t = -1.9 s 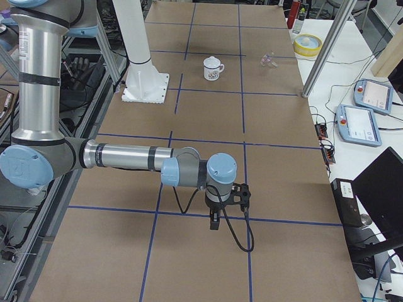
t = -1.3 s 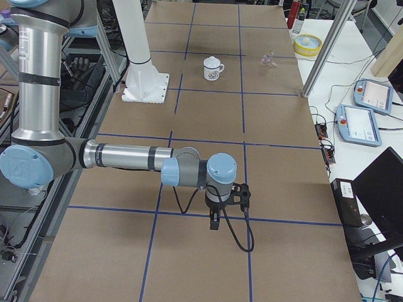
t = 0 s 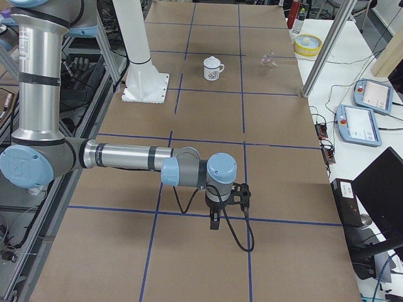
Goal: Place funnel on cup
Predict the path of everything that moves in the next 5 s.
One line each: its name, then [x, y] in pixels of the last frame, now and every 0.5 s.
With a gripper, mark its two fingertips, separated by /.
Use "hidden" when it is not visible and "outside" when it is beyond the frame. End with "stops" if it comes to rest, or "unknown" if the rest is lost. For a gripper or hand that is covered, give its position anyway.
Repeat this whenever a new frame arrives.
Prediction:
robot's left gripper: [243, 5]/[244, 8] [236, 29]/[240, 33] [223, 48]/[227, 54] [213, 55]/[216, 63] [212, 55]/[215, 63] [212, 56]/[215, 63] [212, 59]/[213, 63] [212, 59]/[213, 63] [211, 55]/[212, 58] [209, 35]/[209, 38] [209, 40]/[209, 42]

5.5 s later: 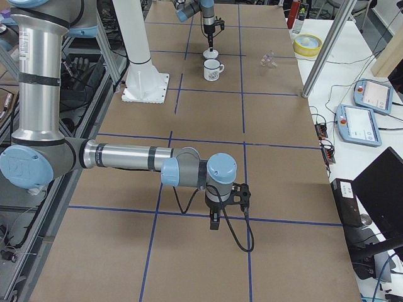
robot's left gripper: [210, 53]/[210, 55] [210, 53]/[210, 56] [210, 49]/[210, 55] [218, 45]/[219, 50] [231, 40]/[237, 43] [246, 49]/[255, 47] [257, 54]/[267, 49] [265, 55]/[275, 49] [267, 58]/[277, 52] [271, 57]/[274, 56] [276, 50]/[277, 49]

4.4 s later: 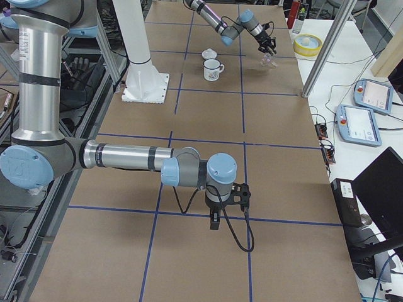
clear funnel: [268, 60] [270, 56] [273, 48] [257, 36] [239, 31] [222, 38] [215, 51] [212, 58] [212, 61] stops
robot's left gripper: [270, 57]/[275, 55] [275, 53]/[276, 52] [276, 42]/[277, 42] [262, 33]/[263, 33] [241, 31]/[242, 31] [221, 51]/[222, 52] [216, 62]/[216, 62] [215, 66]/[216, 66] [216, 67]/[216, 67] [216, 68]/[216, 69] [214, 68]/[217, 71]

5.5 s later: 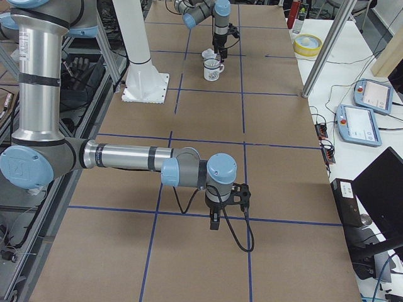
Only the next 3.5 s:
robot's left gripper: [215, 55]/[221, 64] [227, 25]/[229, 32] outside/[234, 6] outside outside stops

